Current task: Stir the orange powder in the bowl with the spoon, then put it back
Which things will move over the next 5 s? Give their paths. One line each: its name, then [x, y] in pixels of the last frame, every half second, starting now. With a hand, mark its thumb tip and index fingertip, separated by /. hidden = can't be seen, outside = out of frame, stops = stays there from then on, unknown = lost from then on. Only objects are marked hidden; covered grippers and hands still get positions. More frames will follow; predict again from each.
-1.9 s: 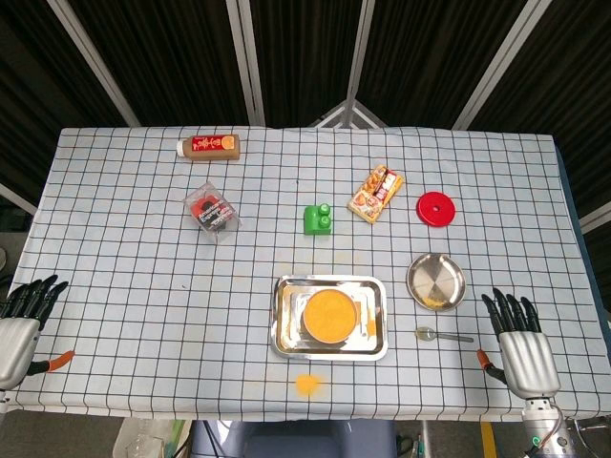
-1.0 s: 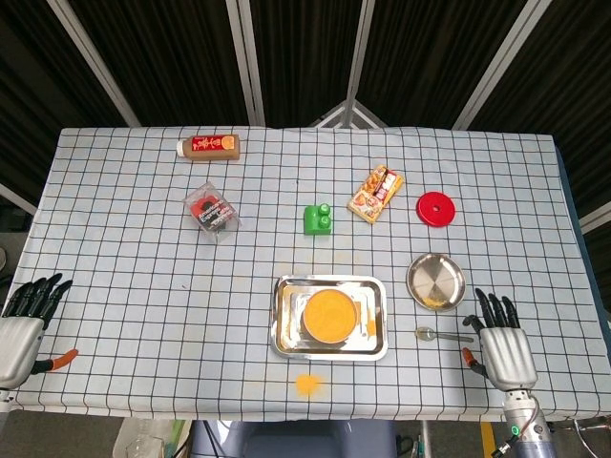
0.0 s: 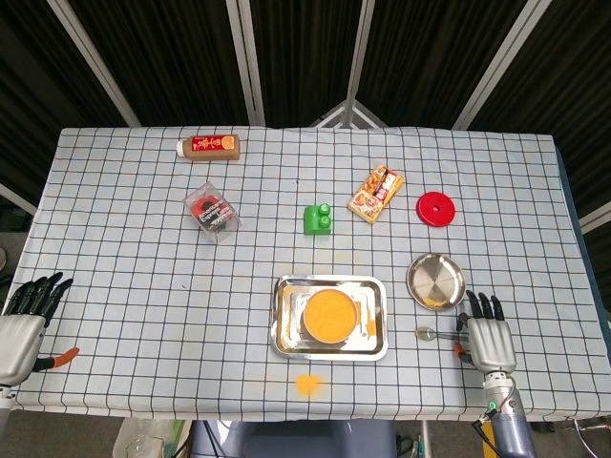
metal spoon: [441, 336] [443, 335] [444, 334] [442, 333] [439, 326] [423, 315] [378, 312] [356, 314] [349, 315] [347, 316] [345, 320]
left robot hand: [78, 349]/[73, 280] [78, 349]/[73, 280] [78, 349]/[73, 280] [79, 349]/[73, 280] [79, 349]/[73, 280] [79, 348]/[74, 279] [78, 343]/[70, 273] stops
right robot hand: [455, 343]/[458, 330] [458, 339]/[460, 331] [461, 338]/[463, 331] [460, 338]/[462, 332] [456, 332]/[458, 326] [441, 320]/[444, 315] [397, 316]/[399, 310] [376, 318]/[379, 311] [369, 319]/[370, 311] [366, 319]/[367, 312] [362, 321]/[363, 313]

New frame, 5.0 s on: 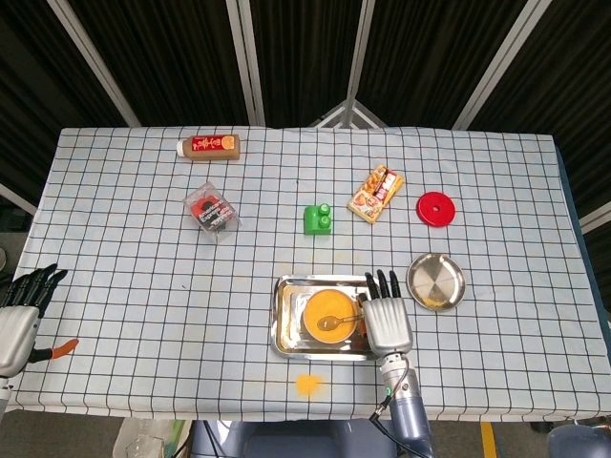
robot's right hand: [368, 293] [373, 294] [375, 301] [374, 306] [372, 307] [367, 314] [368, 317] [366, 316] [364, 318] stops

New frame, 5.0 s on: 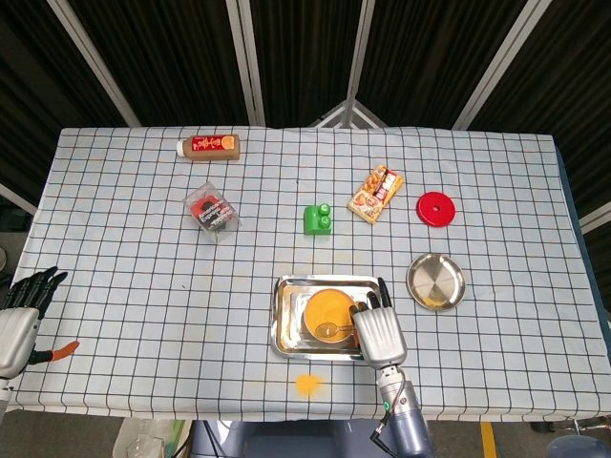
metal spoon: [344, 328] [344, 317] [345, 317] [345, 317] [342, 311] [342, 309] [345, 316] [344, 308] [350, 312] [344, 327] [331, 322]
right robot hand: [355, 330]/[355, 321] [356, 325]/[355, 317] [355, 325]/[354, 316] [354, 324]/[352, 315] [352, 322]/[351, 313] [352, 322]/[351, 313] [355, 327]/[353, 319] [350, 318]/[347, 308] [354, 320]/[350, 312] [347, 334]/[342, 327] [341, 330]/[338, 323]

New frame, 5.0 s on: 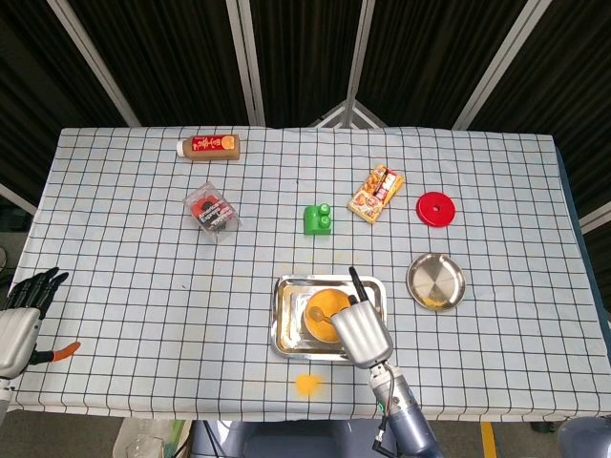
metal spoon: [331, 322] [340, 306] [345, 312] [346, 321] [357, 321] [355, 321] [335, 331] [334, 323] [334, 325] stops
right robot hand: [341, 330]/[338, 323] [353, 319]/[350, 310] [356, 322]/[354, 314] [354, 328]/[351, 322] [362, 328]/[360, 321] [363, 327]/[360, 320] [344, 336]/[342, 330] [343, 330]/[340, 323] [340, 330]/[339, 324] [341, 328]/[340, 322] [345, 329]/[344, 322]

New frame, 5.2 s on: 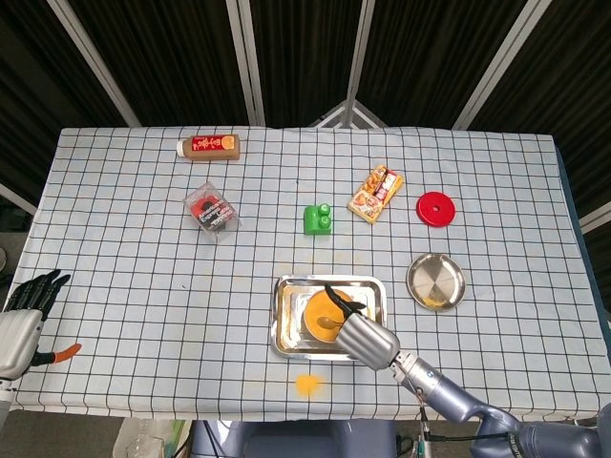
metal spoon: [341, 325] [349, 312] [345, 319] [349, 321] [353, 317] [355, 313] [360, 307] [360, 310] [350, 313] [360, 306] [363, 310]
right robot hand: [347, 330]/[346, 323] [354, 317]/[353, 309] [351, 324]/[350, 316] [354, 326]/[353, 319] [359, 322]/[358, 314] [361, 318]/[360, 311] [366, 312]/[365, 305] [365, 315]/[364, 308] [358, 319]/[357, 311] [366, 311]/[365, 304] [368, 315]/[367, 308]

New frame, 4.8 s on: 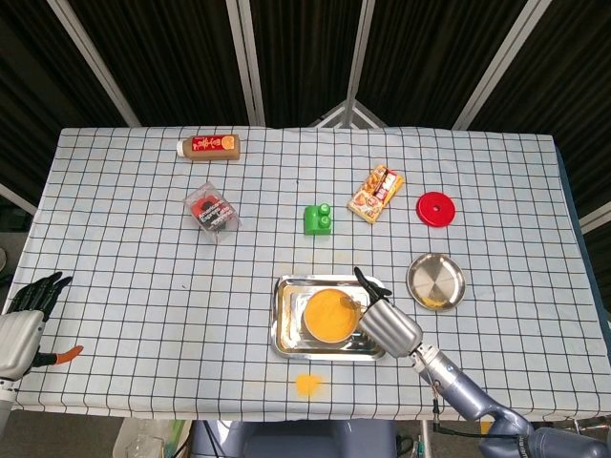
metal spoon: [364, 307] [361, 314] [349, 323] [348, 322] [352, 325] [354, 320] [359, 317] [377, 303] [435, 273] [454, 284] [459, 288]
left robot hand: [82, 346]/[72, 278] [83, 347]/[73, 278] [82, 346]/[71, 277] [81, 346]/[70, 277] [81, 345]/[70, 276] [81, 345]/[69, 276] [81, 345]/[69, 276] [81, 344]/[69, 275] [82, 336]/[65, 267] stops
right robot hand: [368, 312]/[368, 305] [367, 319]/[366, 311] [357, 329]/[356, 321] [357, 328]/[356, 320] [359, 330]/[359, 323] [362, 326]/[361, 318] [367, 323]/[366, 316] [386, 312]/[385, 304] [446, 285]/[444, 278] [462, 293]/[460, 286] [466, 295]/[464, 288]

